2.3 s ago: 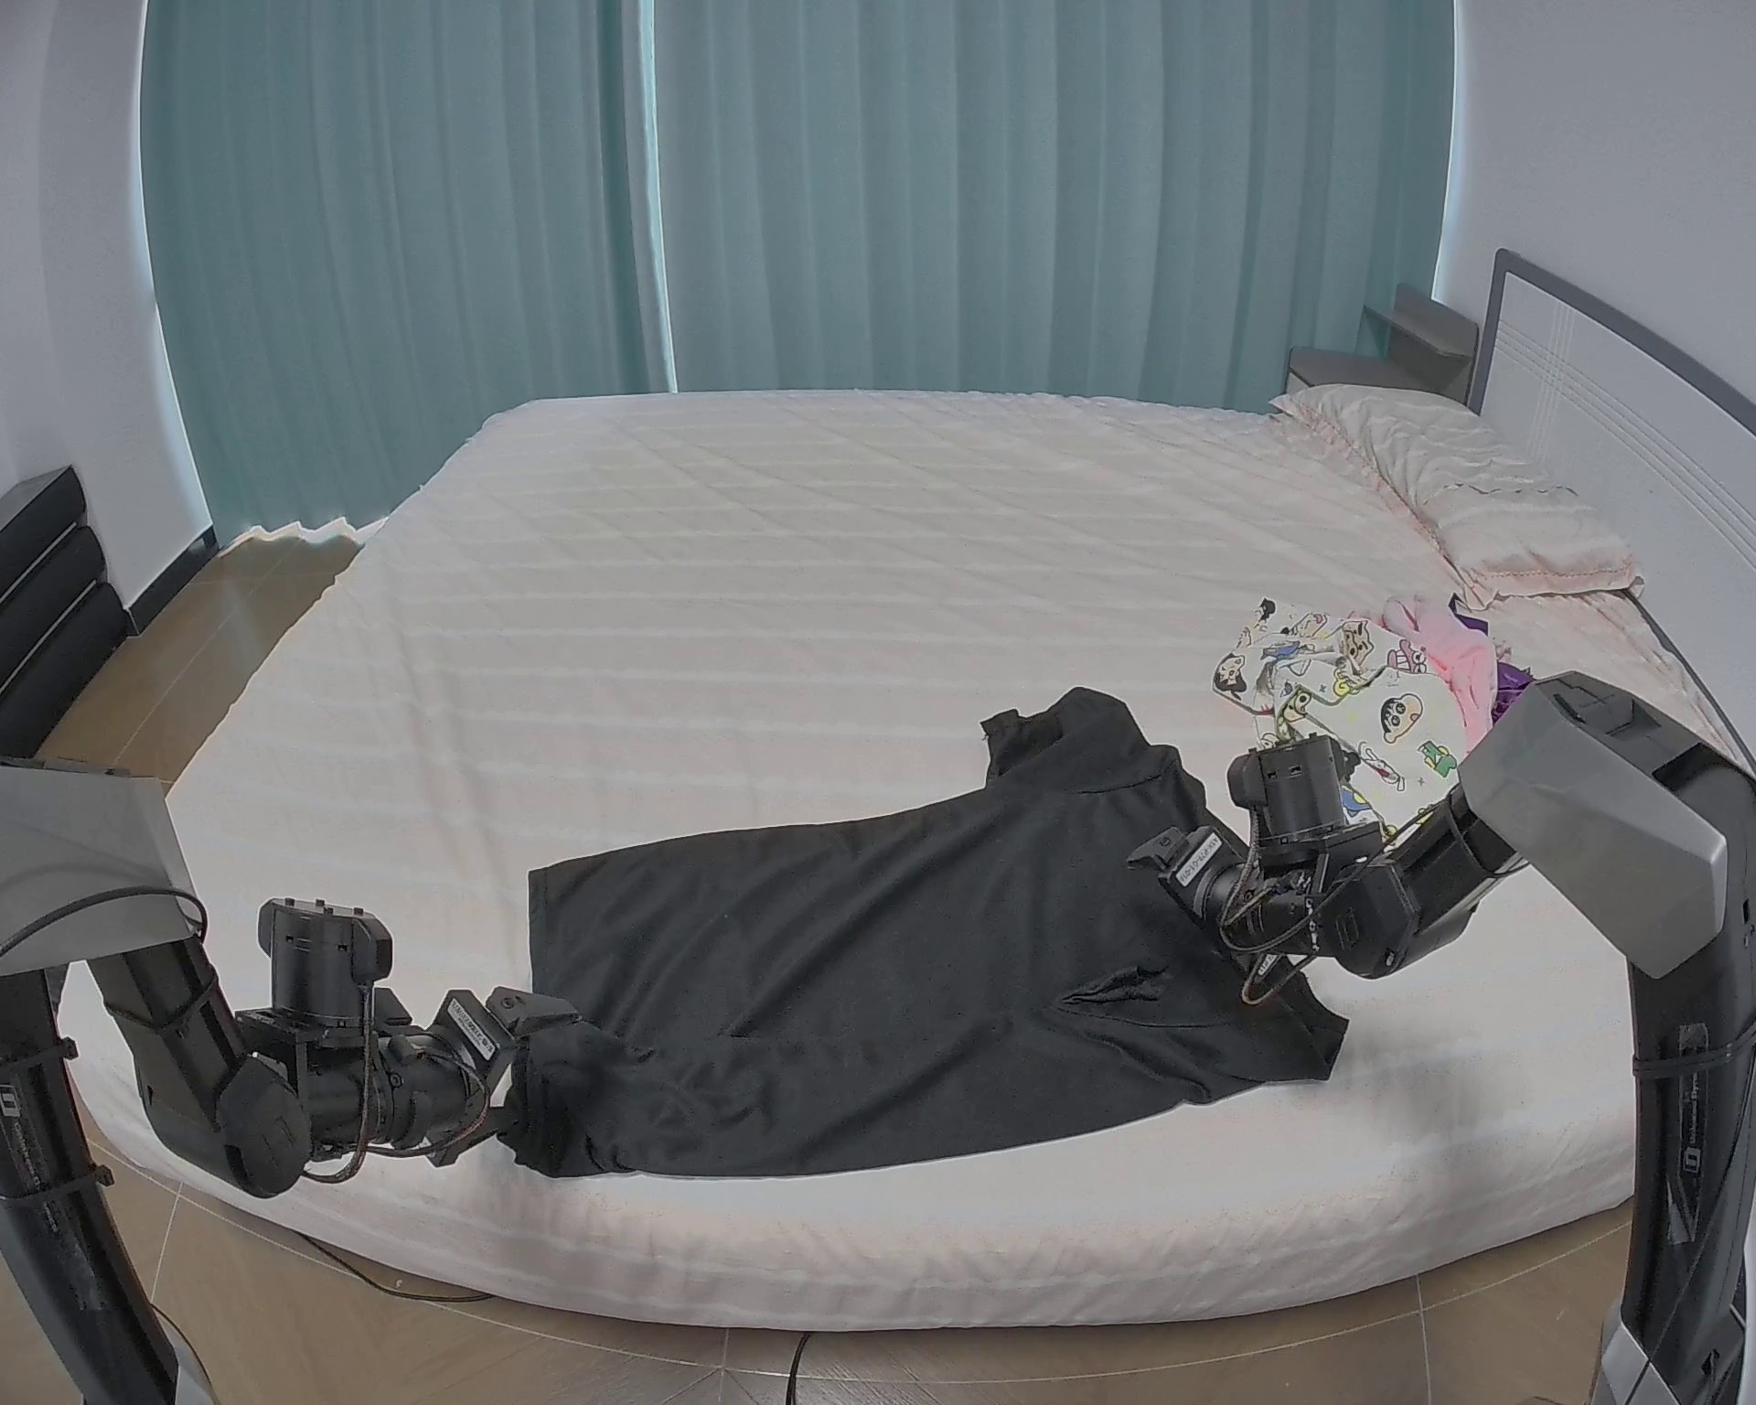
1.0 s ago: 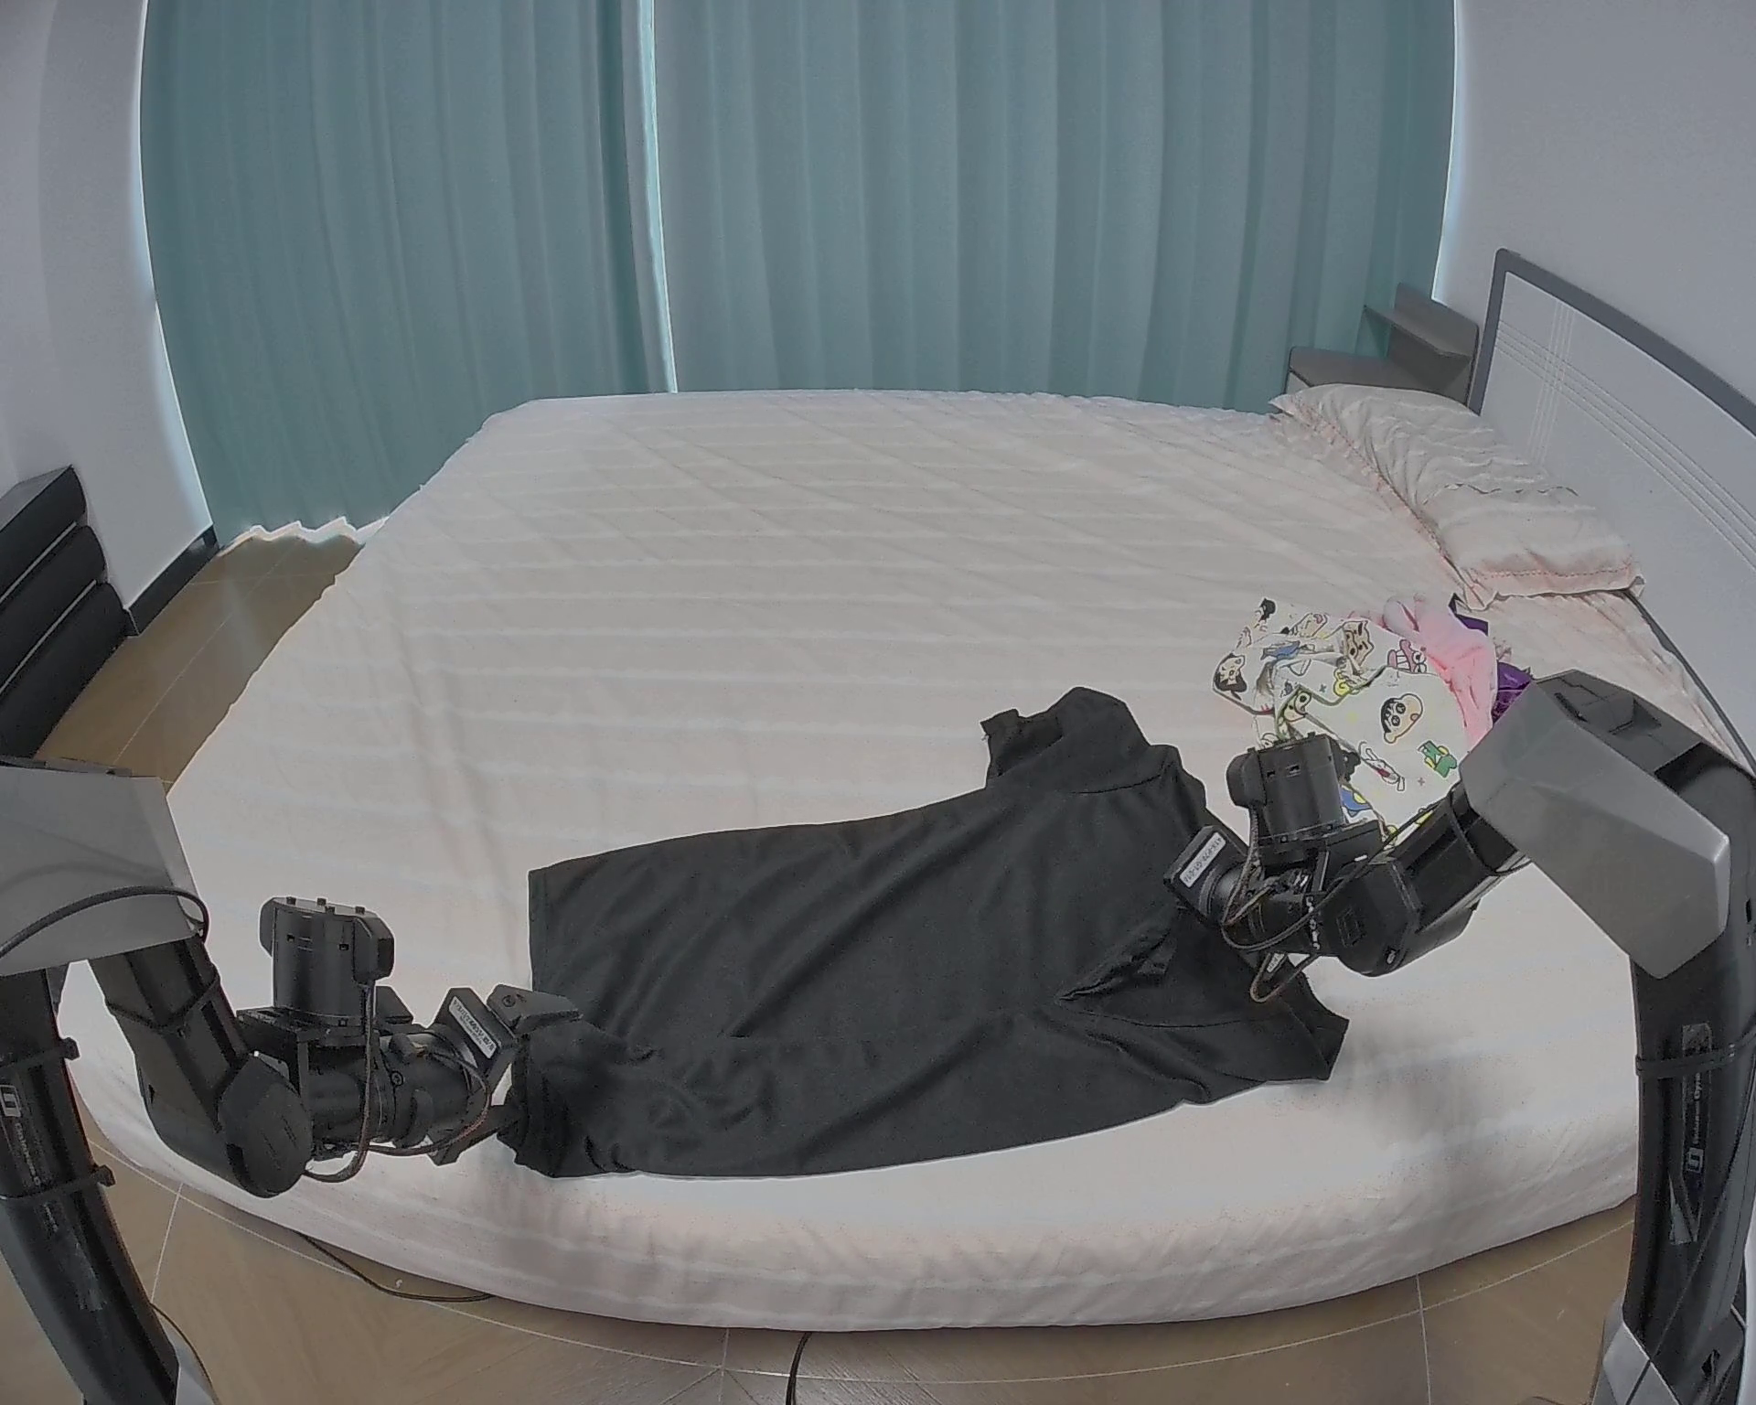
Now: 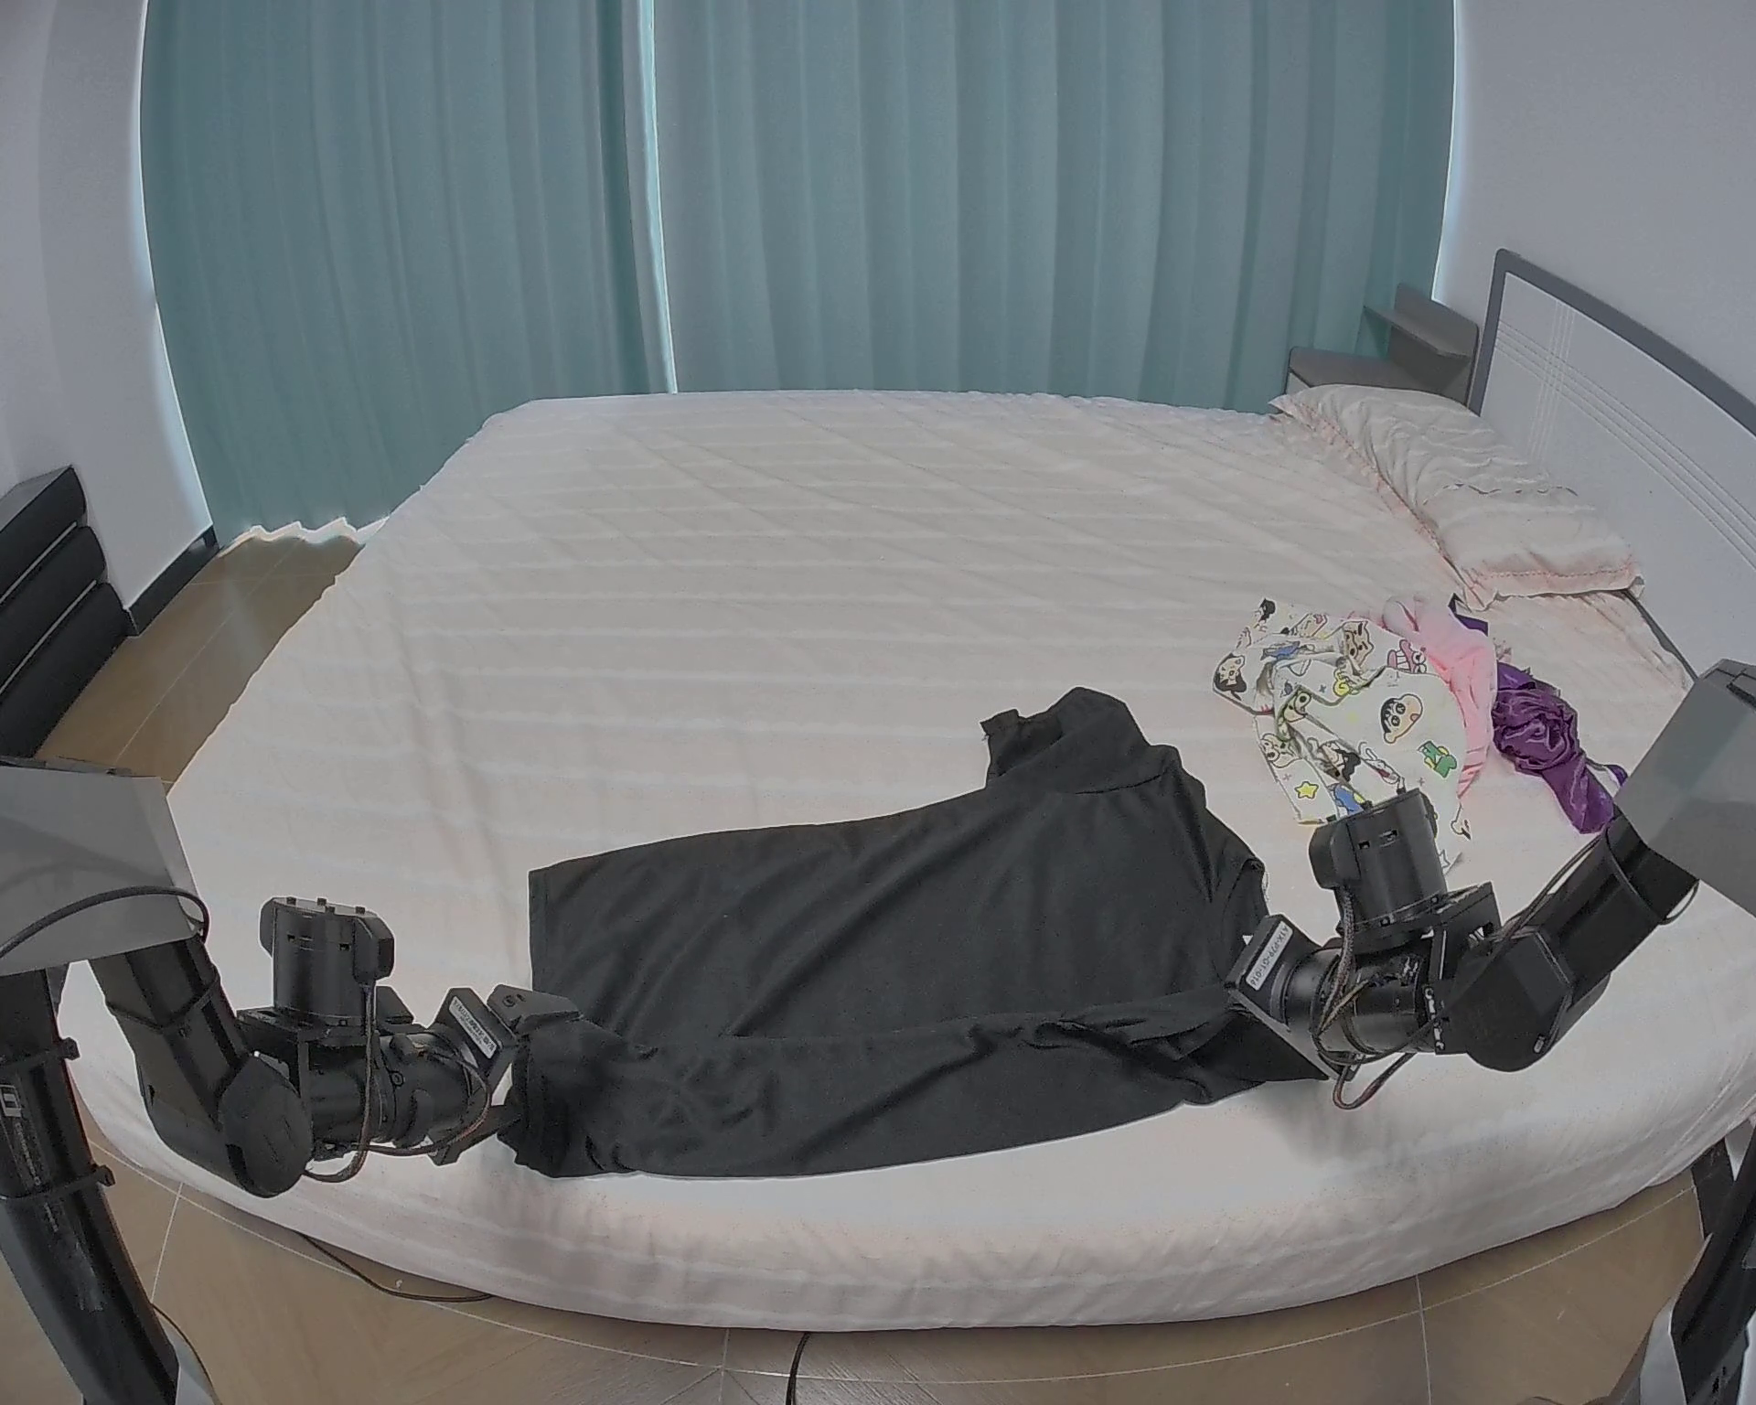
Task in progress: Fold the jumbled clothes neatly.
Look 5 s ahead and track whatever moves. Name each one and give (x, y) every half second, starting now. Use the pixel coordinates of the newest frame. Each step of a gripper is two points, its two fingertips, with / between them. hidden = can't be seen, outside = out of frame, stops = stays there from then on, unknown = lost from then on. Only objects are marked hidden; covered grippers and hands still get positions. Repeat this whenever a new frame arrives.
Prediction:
black T-shirt: (925, 971) (925, 971) (925, 971) (925, 971) (925, 971) (925, 971) (925, 971) (925, 971) (926, 999) (927, 1025) (927, 1029)
robot's right gripper: (1237, 996)/(1243, 1001) (1215, 995)/(1308, 1070) (1196, 968)/(1284, 1035) (1195, 998)/(1282, 1058) (1260, 1042)/(1265, 1046) (1281, 1038)/(1302, 1052) (1261, 974)/(1348, 1035) (1274, 952)/(1358, 1009) (1292, 961)/(1365, 1016) (1288, 977)/(1361, 1031) (1284, 984)/(1358, 1037)

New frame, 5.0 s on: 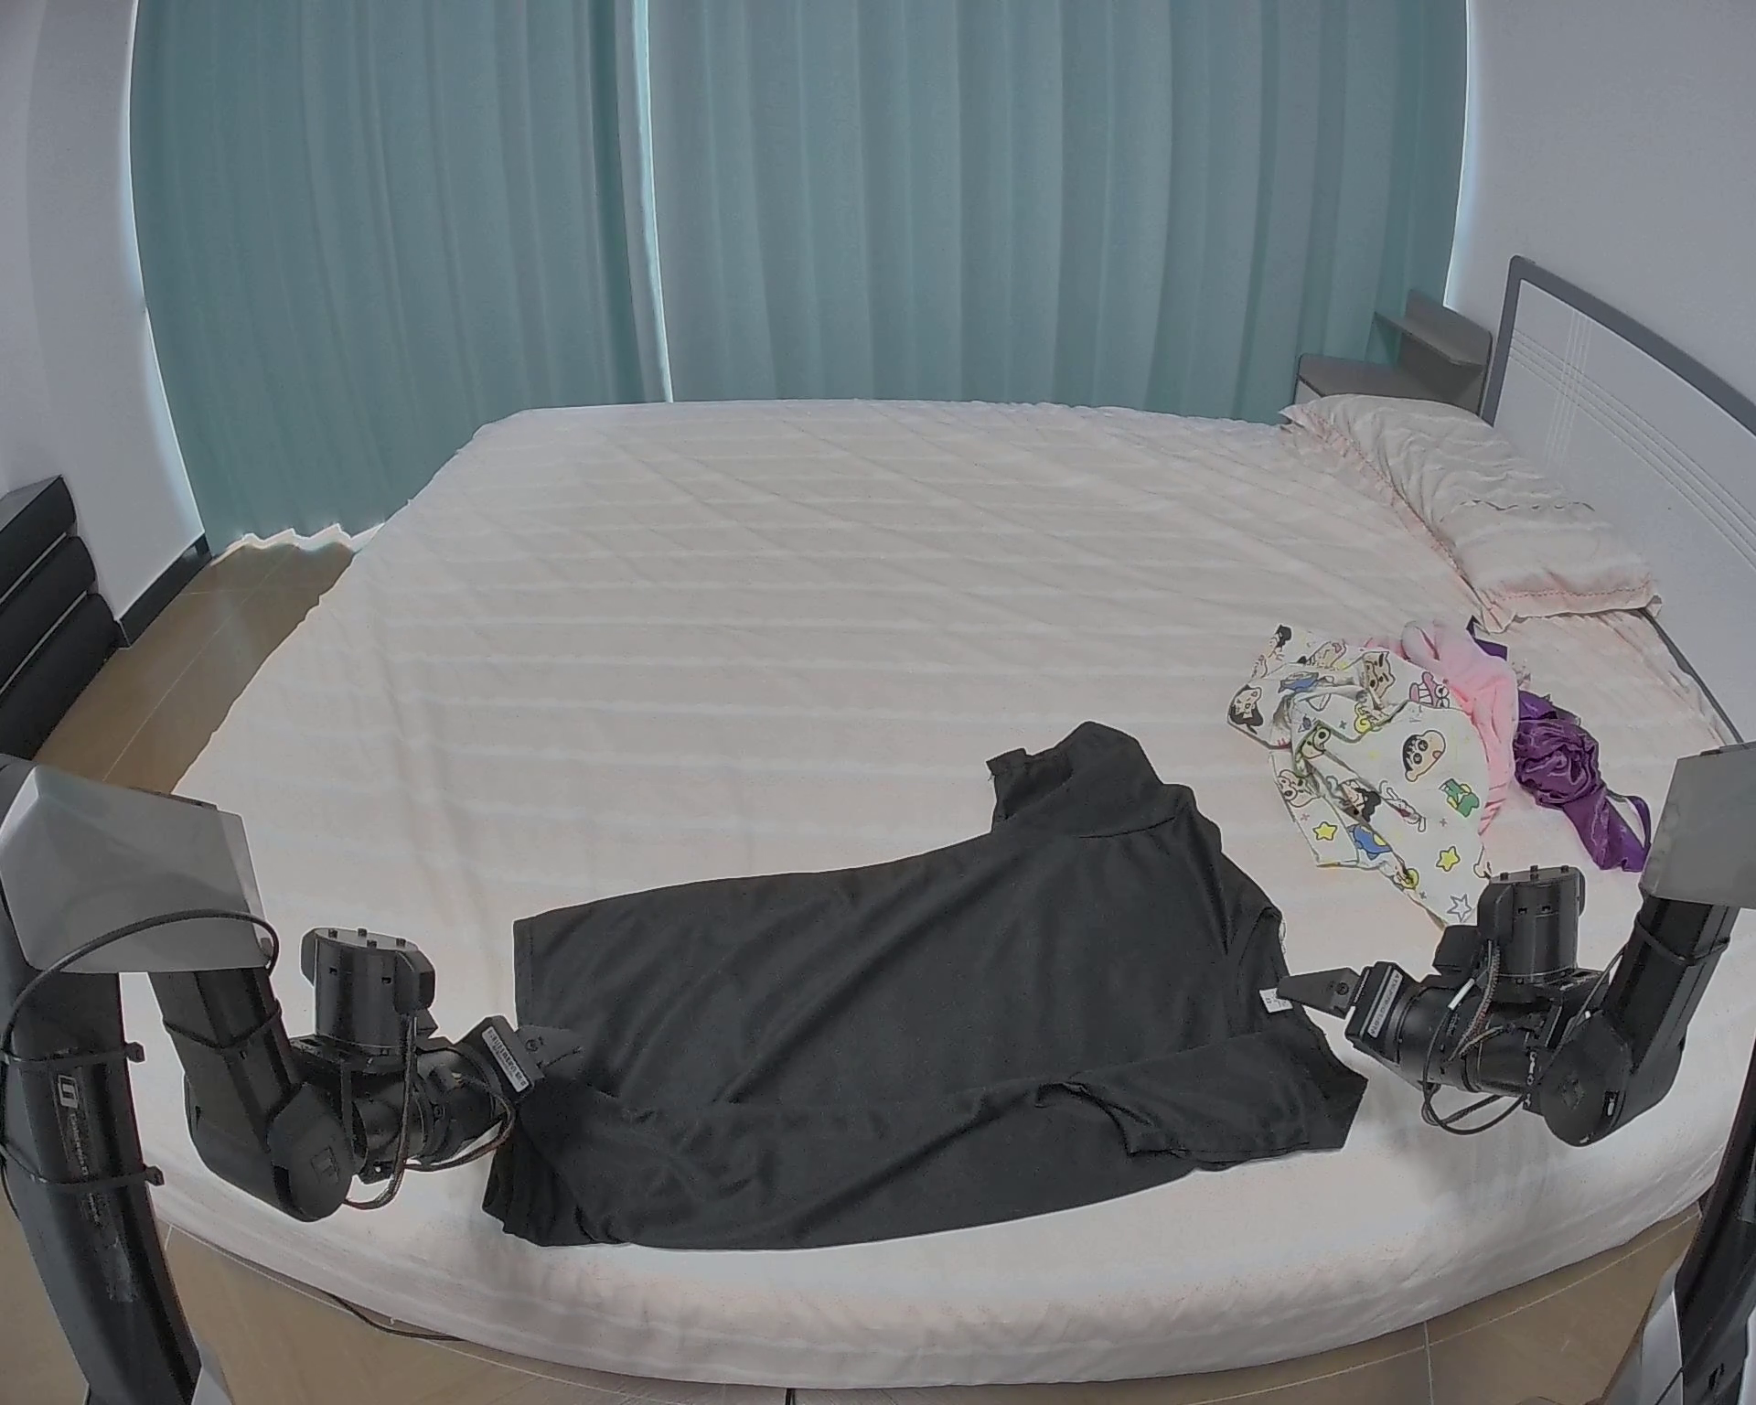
robot's left gripper: (504, 1097)/(574, 1042) (523, 1088)/(528, 1084) (516, 1102)/(520, 1098) (517, 1104)/(522, 1100) (517, 1104)/(522, 1100) (517, 1106)/(521, 1102) (514, 1111)/(519, 1107) (514, 1106)/(518, 1103) (494, 1069)/(499, 1064) (485, 1170)/(491, 1167) (480, 1223)/(487, 1221)
robot's right gripper: (1284, 985)/(1357, 1038) (1248, 975)/(1326, 1018) (1202, 993)/(1286, 1010) (1200, 1011)/(1283, 1023) (1209, 1037)/(1272, 1042) (1254, 1021)/(1260, 1022) (1260, 965)/(1265, 966) stops

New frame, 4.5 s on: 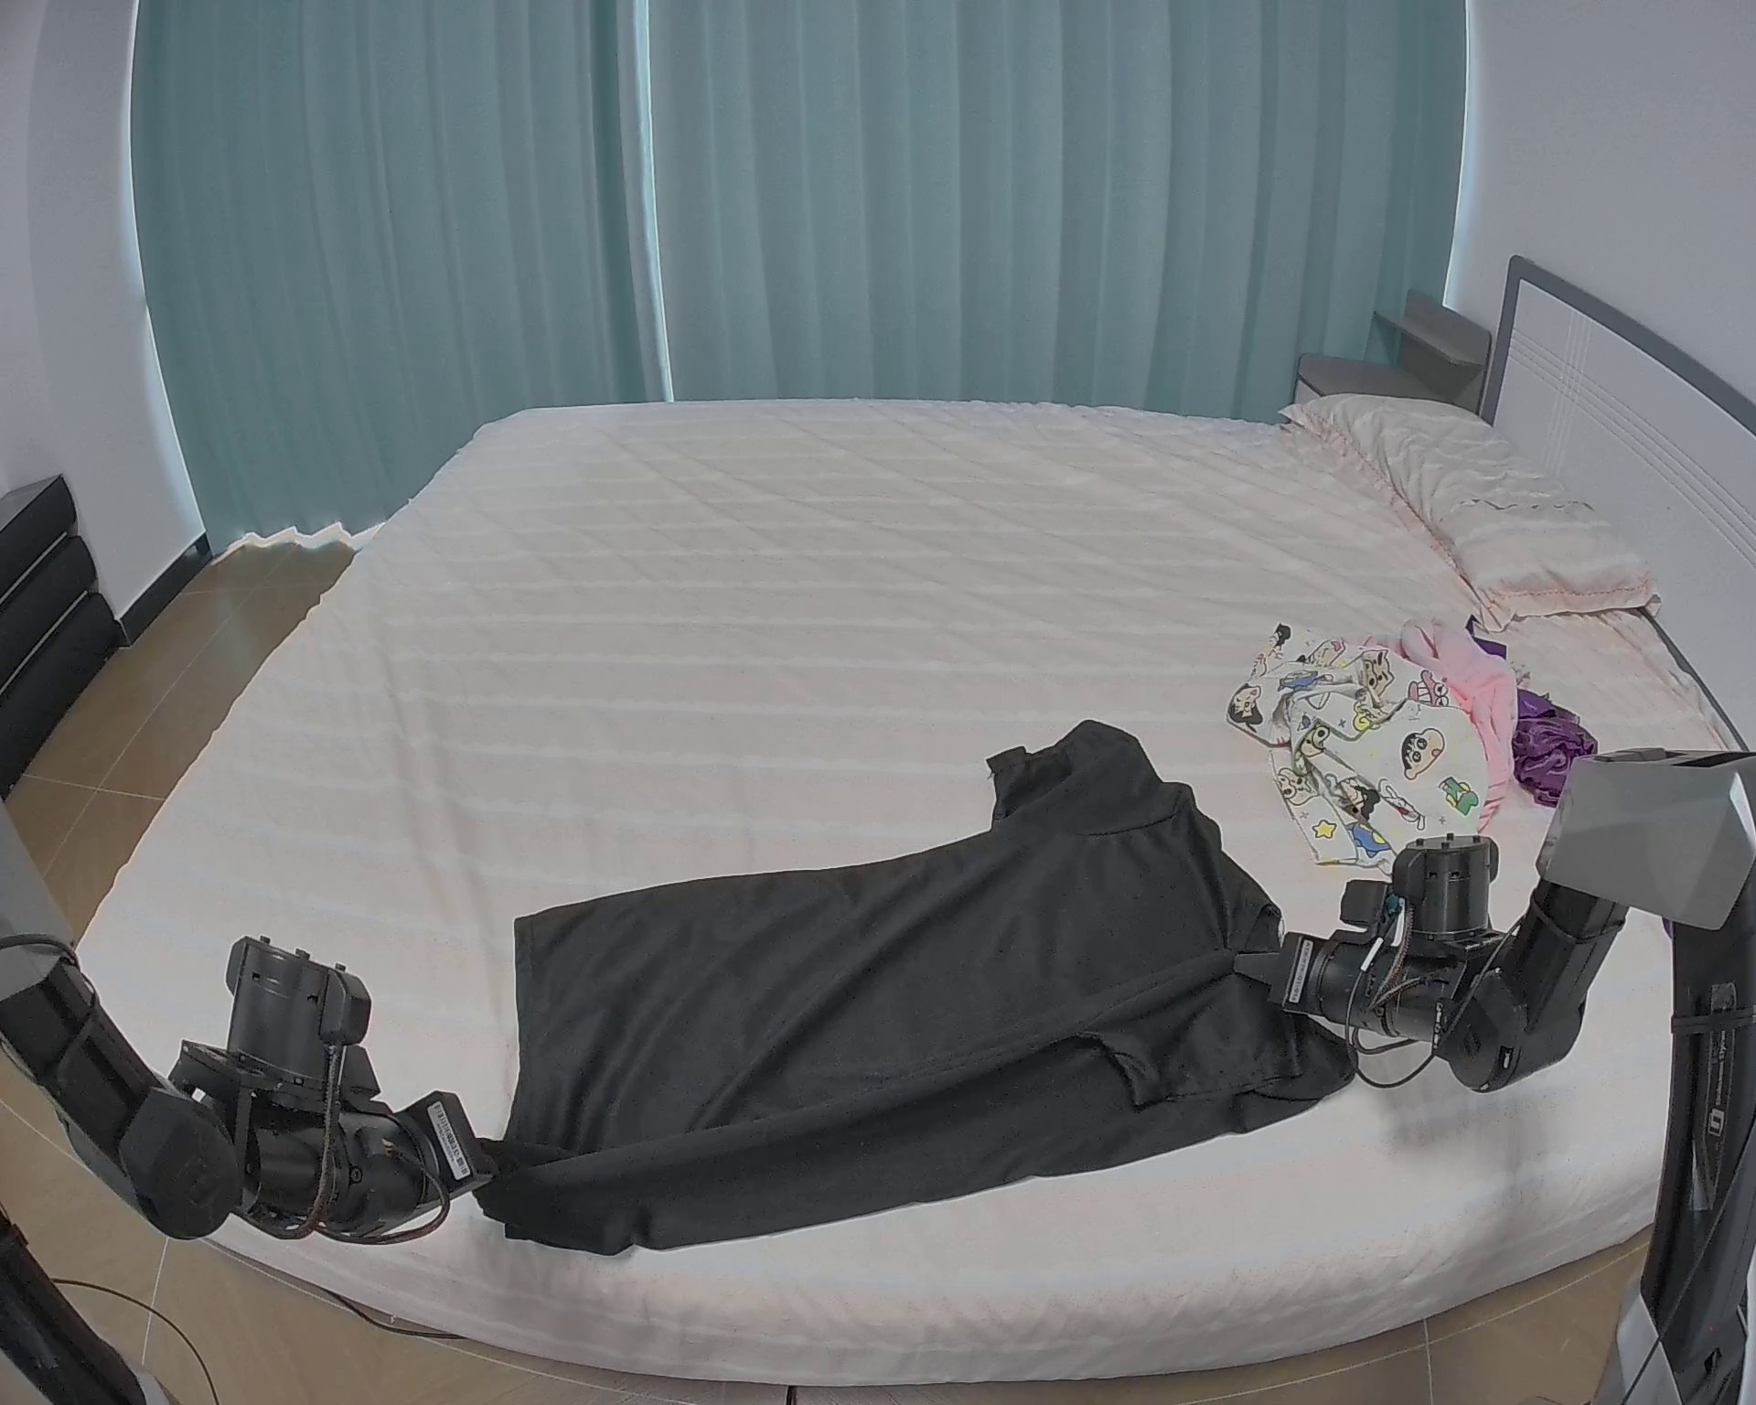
black T-shirt: (916, 1018) (914, 1018) (915, 1018) (916, 1018) (916, 1017) (916, 1015) (916, 1015) (916, 1019) (918, 1049) (908, 1089) (881, 1095)
robot's left gripper: (485, 1170)/(491, 1167) (480, 1223)/(487, 1221) (498, 1209)/(505, 1206) (485, 1116)/(490, 1112) (501, 1124)/(507, 1121) (509, 1116)/(514, 1112) (473, 1135)/(556, 1072) (476, 1102)/(551, 1019) (466, 1107)/(532, 1019) stops
robot's right gripper: (1244, 958)/(1249, 960) (1251, 957)/(1256, 958) (1252, 957)/(1257, 958) (1250, 948)/(1255, 949) (1242, 951)/(1248, 952) (1242, 957)/(1247, 958) (1208, 948)/(1270, 961) (1279, 911)/(1346, 969) (1331, 951)/(1385, 1026) (1341, 976)/(1394, 1050) (1339, 983)/(1392, 1057)

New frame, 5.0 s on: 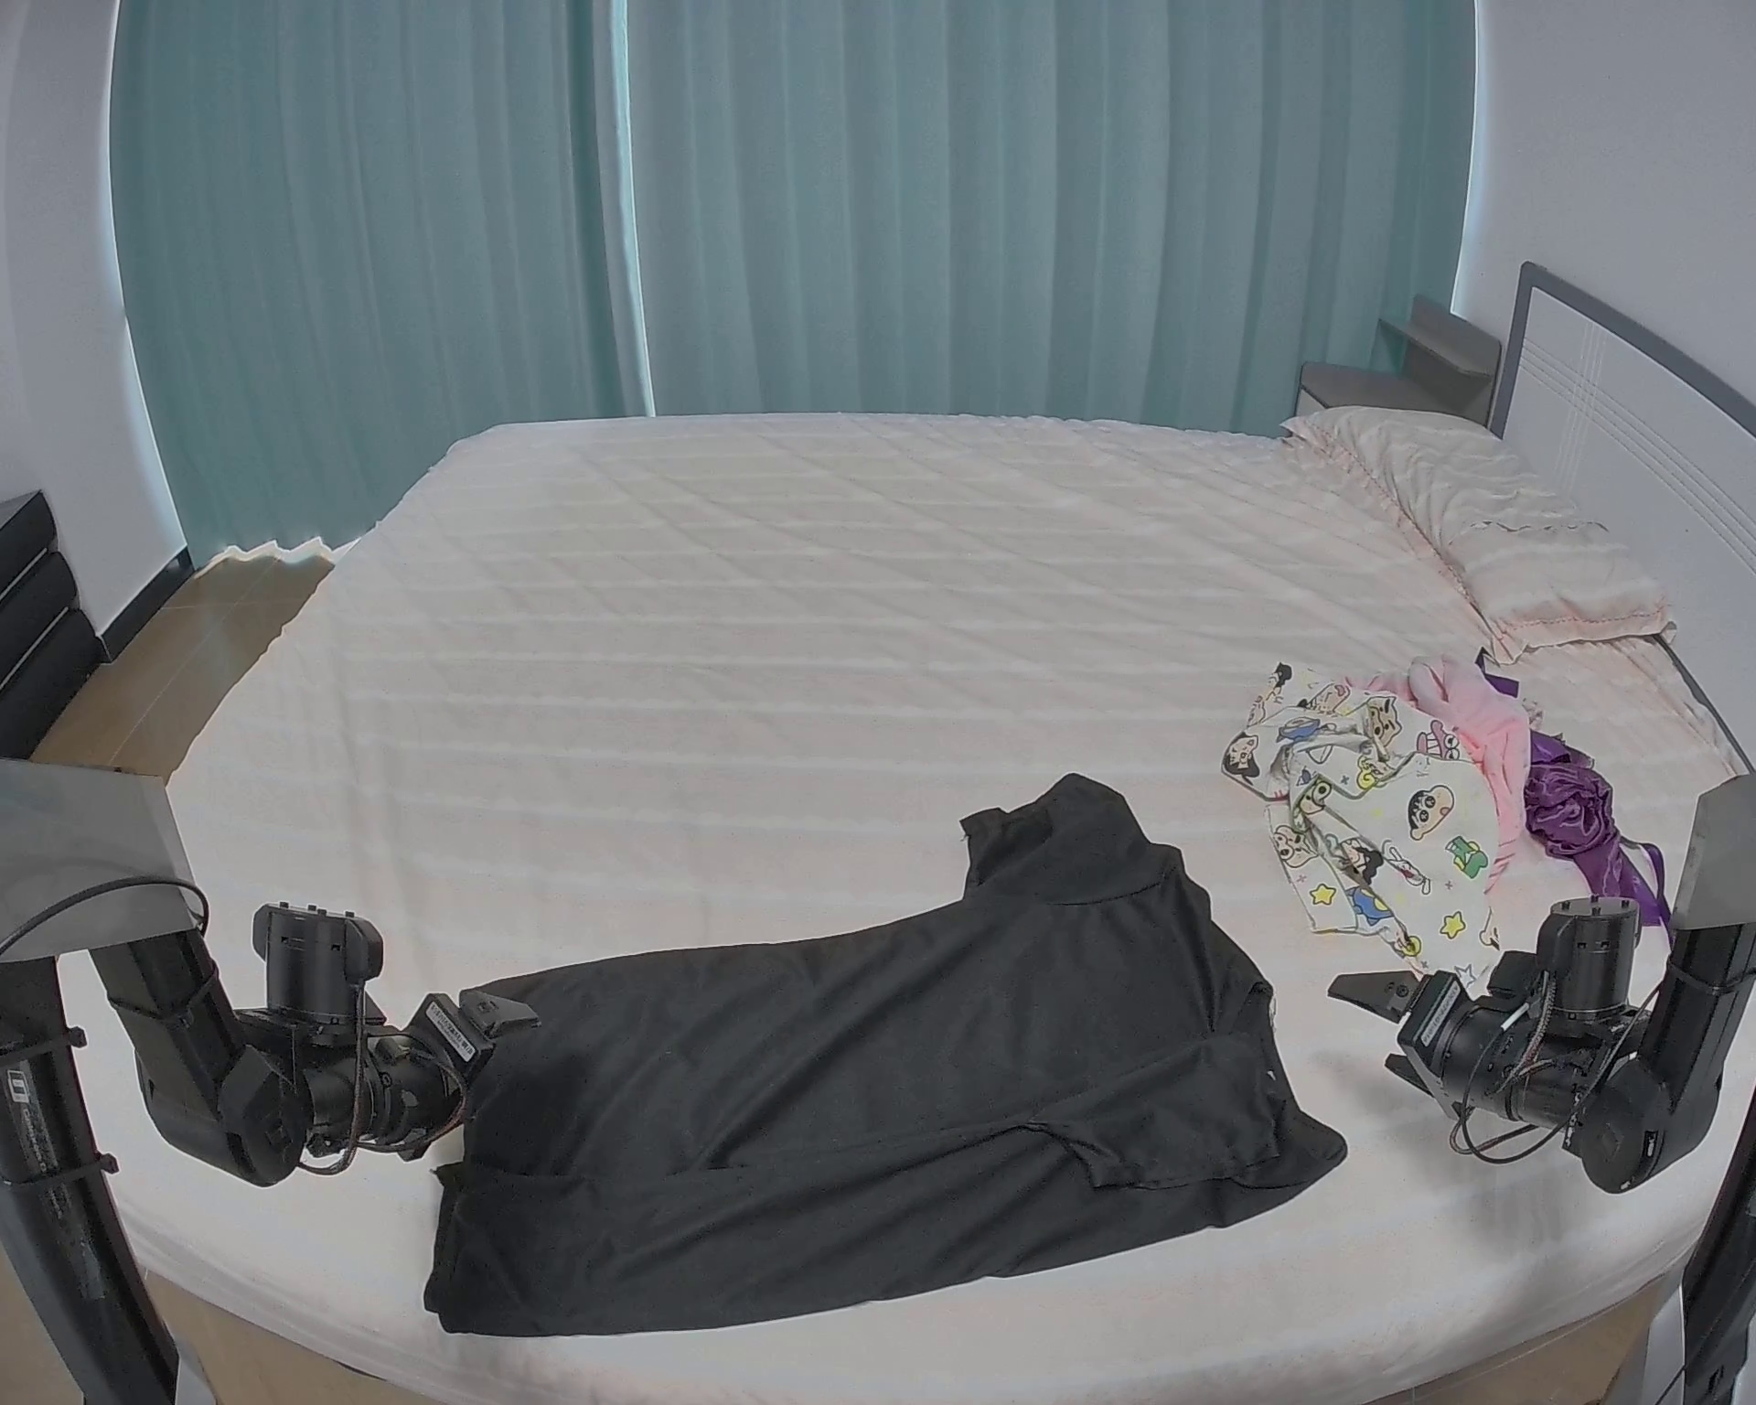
black T-shirt: (881, 1095) (851, 1103) (851, 1102) (851, 1101) (851, 1100) (851, 1100) (851, 1099) (850, 1097) stops
robot's left gripper: (466, 1110)/(530, 1019) (416, 1023)/(492, 946) (419, 1002)/(493, 944) (423, 999)/(495, 947) (428, 1034)/(501, 986) (430, 1027)/(502, 979) (465, 1008)/(470, 1005) (459, 1000)/(464, 996) (456, 993)/(461, 989) (450, 985)/(455, 981) (428, 969)/(432, 965)
robot's right gripper: (1339, 983)/(1392, 1057) (1341, 978)/(1394, 1050) (1306, 977)/(1368, 1036) (1182, 855)/(1255, 913) (1097, 840)/(1172, 893) (1068, 821)/(1141, 873) (1094, 816)/(1164, 866) (1090, 798)/(1168, 839) (1075, 834)/(1153, 860) (1137, 835)/(1141, 837) (1166, 797)/(1171, 799)

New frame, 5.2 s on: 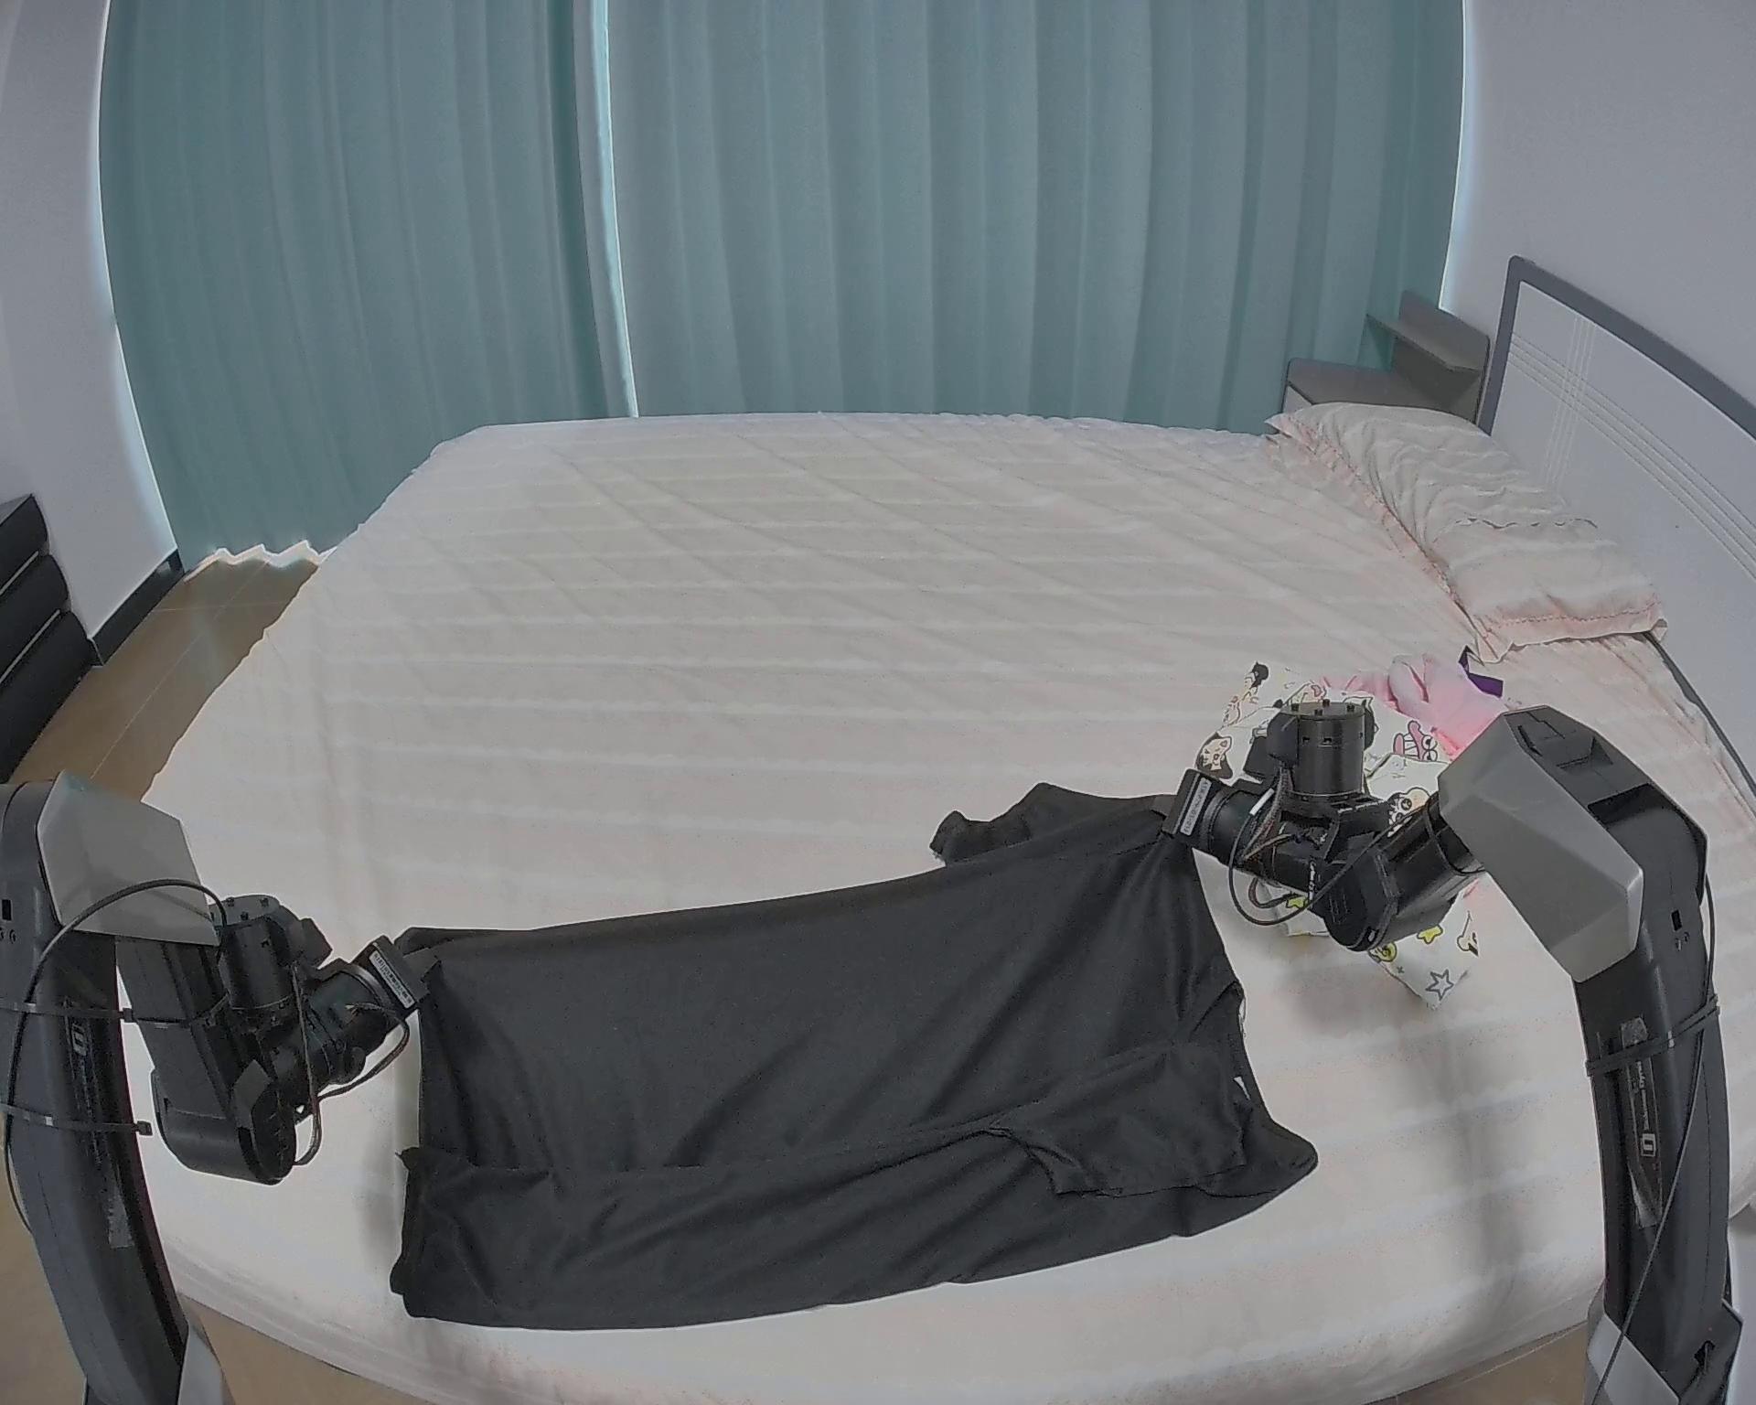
black T-shirt: (840, 1081) (840, 1081) (840, 1081) (840, 1083) (844, 1099) (856, 1126) (867, 1144) stops
robot's left gripper: (423, 961)/(428, 957) (410, 957)/(414, 954) (410, 953)/(414, 949) (403, 961)/(408, 957) (395, 990)/(400, 987) (395, 1054)/(401, 1051) (408, 1137)/(414, 1135) (394, 1167)/(448, 1152) (347, 1141)/(414, 1095) (383, 1096)/(418, 1006) (412, 1117)/(454, 1030)
robot's right gripper: (1168, 799)/(1172, 802) (1179, 786)/(1183, 788) (1188, 789)/(1192, 791) (1194, 799)/(1198, 801) (1197, 829)/(1201, 831) (1215, 876)/(1219, 878) (1218, 950)/(1222, 951) (1201, 988)/(1234, 990) (1197, 917)/(1270, 942) (1133, 916)/(1209, 952) (1115, 932)/(1192, 964)

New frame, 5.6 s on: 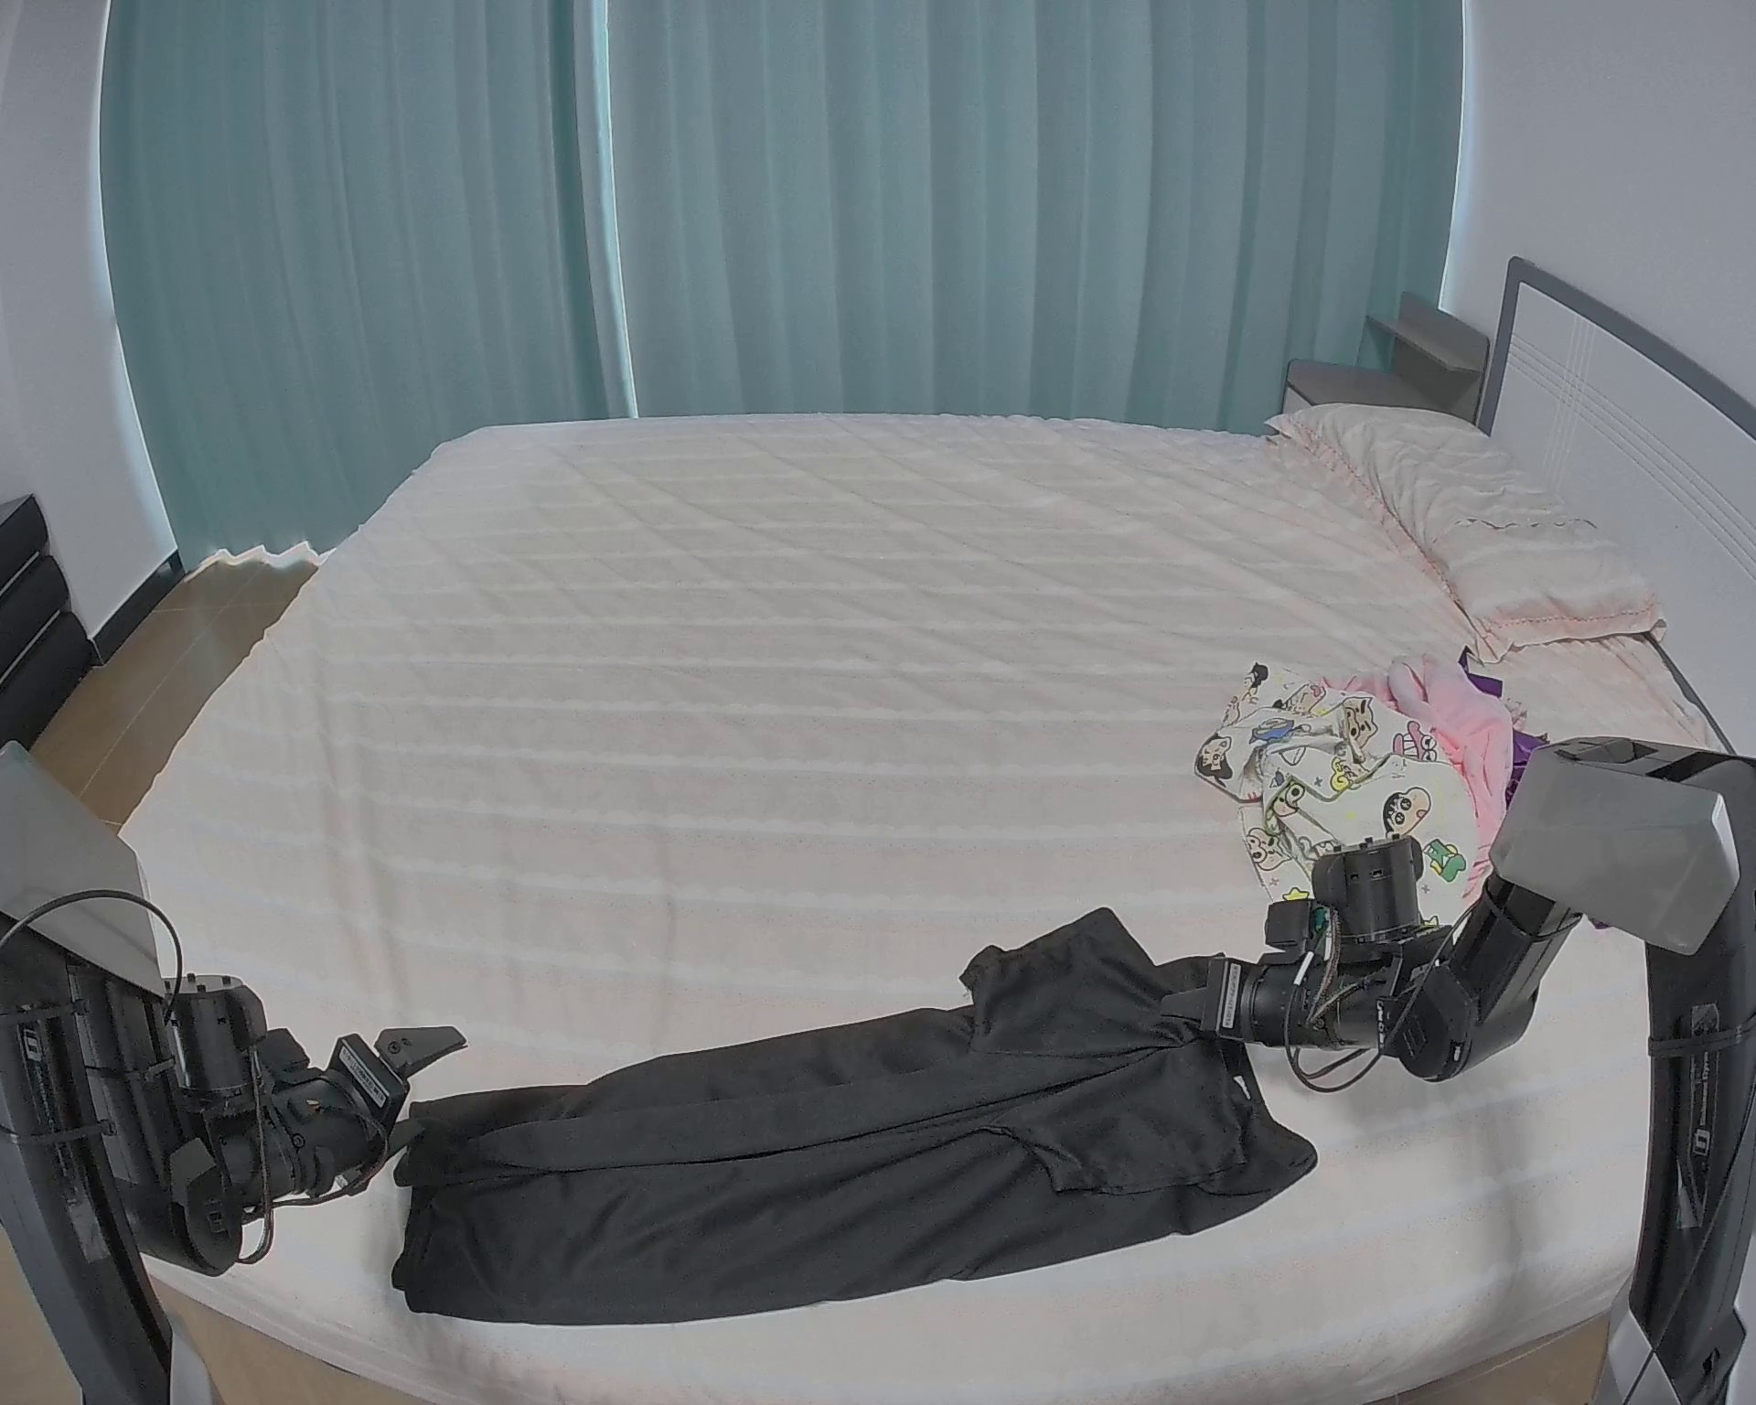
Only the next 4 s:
black T-shirt: (867, 1147) (872, 1150) (875, 1153) (875, 1151) (875, 1130) (873, 1072) stops
robot's left gripper: (416, 1125)/(458, 1038) (415, 1130)/(463, 1049) (408, 1131)/(458, 1050) (374, 1129)/(437, 1055) (380, 1140)/(447, 1066) (389, 1176)/(464, 1110) (414, 1175)/(497, 1122) (454, 1201)/(467, 1194) (446, 1237)/(451, 1235)
robot's right gripper: (1166, 1001)/(1171, 1002) (1204, 1017)/(1209, 1017) (1186, 1026)/(1249, 1025) (1181, 987)/(1263, 999) (1188, 974)/(1269, 990) (1191, 974)/(1272, 990) (1189, 980)/(1270, 994) (1191, 989)/(1273, 1000) (1202, 1027)/(1285, 1027)

